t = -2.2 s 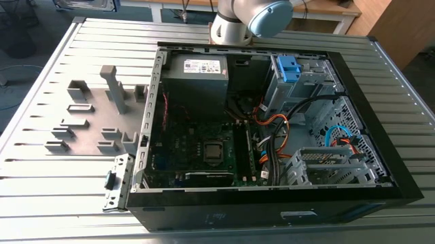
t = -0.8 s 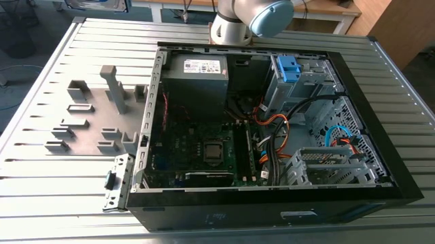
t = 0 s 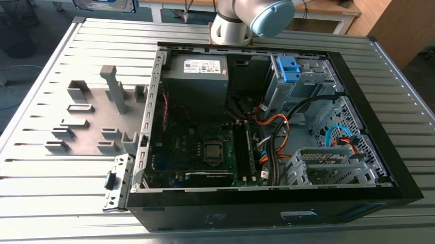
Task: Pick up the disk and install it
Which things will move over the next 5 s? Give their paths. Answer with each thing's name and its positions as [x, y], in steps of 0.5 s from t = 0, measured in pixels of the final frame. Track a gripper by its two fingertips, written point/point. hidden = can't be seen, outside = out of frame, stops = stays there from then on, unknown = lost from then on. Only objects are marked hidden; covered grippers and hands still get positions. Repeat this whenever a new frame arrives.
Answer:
hard disk in blue caddy: [105, 5] [109, 5] [113, 5] [118, 5] [122, 5] [126, 5] [130, 6] [134, 6] [138, 6] [142, 6] [146, 6]

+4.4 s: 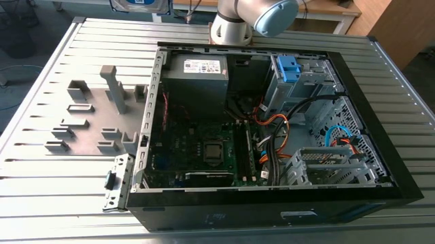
hard disk in blue caddy: [141, 6] [145, 6] [150, 6] [154, 6] [160, 6] [165, 7] [171, 7] [177, 7] [182, 7] [188, 8] [193, 8]

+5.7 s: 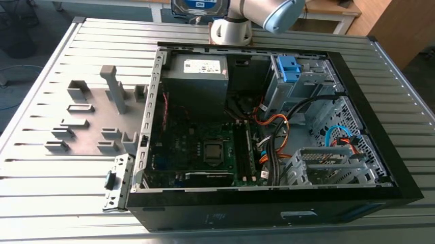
hard disk in blue caddy: [200, 8] [204, 8] [208, 8] [212, 8] [217, 9] [219, 9] stops

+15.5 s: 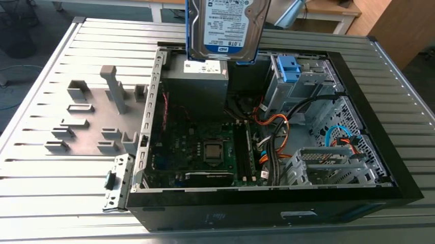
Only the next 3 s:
hard disk in blue caddy: [226, 26] [228, 29] [229, 33] [230, 36] [232, 39] [239, 43] [248, 47]
gripper: outside outside outside/[212, 1] [213, 1]/[212, 11] [215, 12]/[214, 24] [222, 21]/[222, 33] [232, 25]/[233, 37]

